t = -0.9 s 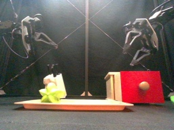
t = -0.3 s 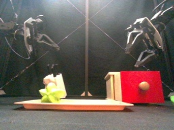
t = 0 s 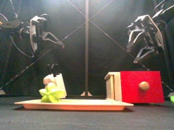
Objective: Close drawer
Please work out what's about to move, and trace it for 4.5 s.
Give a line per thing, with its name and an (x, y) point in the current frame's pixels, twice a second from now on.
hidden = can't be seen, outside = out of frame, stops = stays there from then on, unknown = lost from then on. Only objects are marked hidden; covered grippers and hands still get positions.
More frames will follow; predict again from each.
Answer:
red wooden drawer with knob: (138, 87) (138, 87) (138, 87) (138, 87) (138, 87) (136, 87) (133, 87) (131, 87) (130, 87) (129, 87)
robot's left gripper: (55, 43) (73, 38) (93, 46) (109, 63) (112, 70) (112, 71) (111, 71) (111, 71) (111, 71) (111, 67)
robot's right gripper: (136, 51) (137, 46) (144, 48) (150, 59) (150, 59) (147, 65) (142, 67) (138, 70) (137, 72) (136, 68)

